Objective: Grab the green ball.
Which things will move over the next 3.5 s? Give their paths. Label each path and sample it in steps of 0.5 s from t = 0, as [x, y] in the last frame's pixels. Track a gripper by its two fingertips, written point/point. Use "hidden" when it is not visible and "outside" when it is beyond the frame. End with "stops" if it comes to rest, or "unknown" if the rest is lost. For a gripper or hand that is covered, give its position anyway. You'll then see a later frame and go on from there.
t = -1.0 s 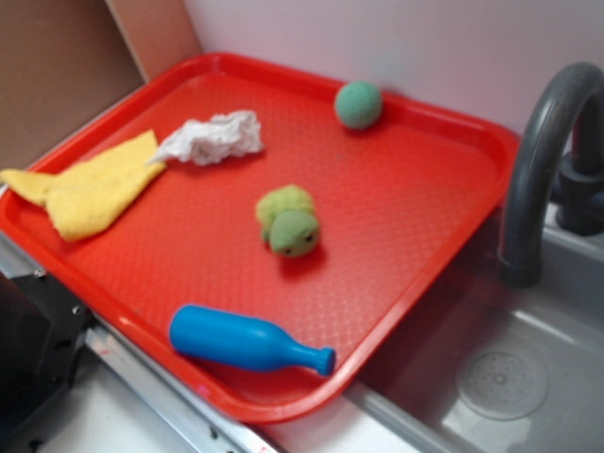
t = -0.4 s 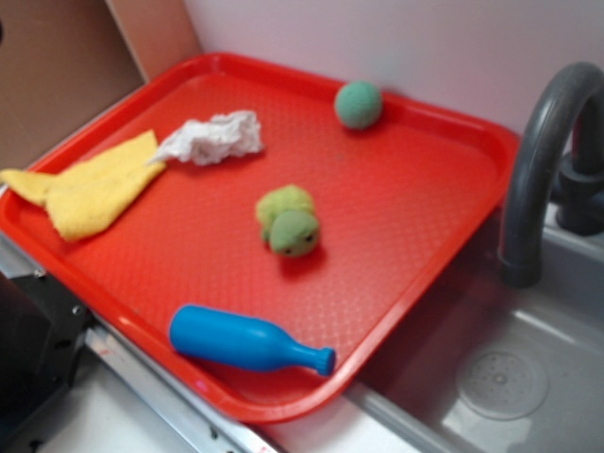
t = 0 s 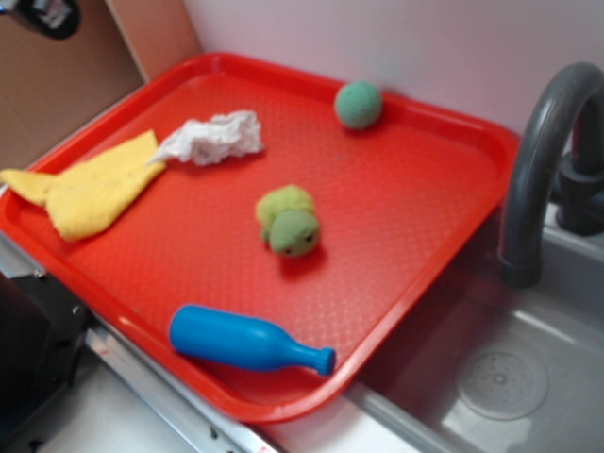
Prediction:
green ball: [358, 105] [358, 105] [358, 105] [354, 104] [348, 104] [331, 94] [271, 52] [211, 10]
black robot gripper: [0, 8]/[59, 31] [112, 34]/[170, 60] [225, 60]/[282, 89] [282, 78]/[337, 109] [303, 90]/[355, 123] [307, 91]/[359, 123] [250, 50]/[303, 70] [192, 8]/[247, 17]

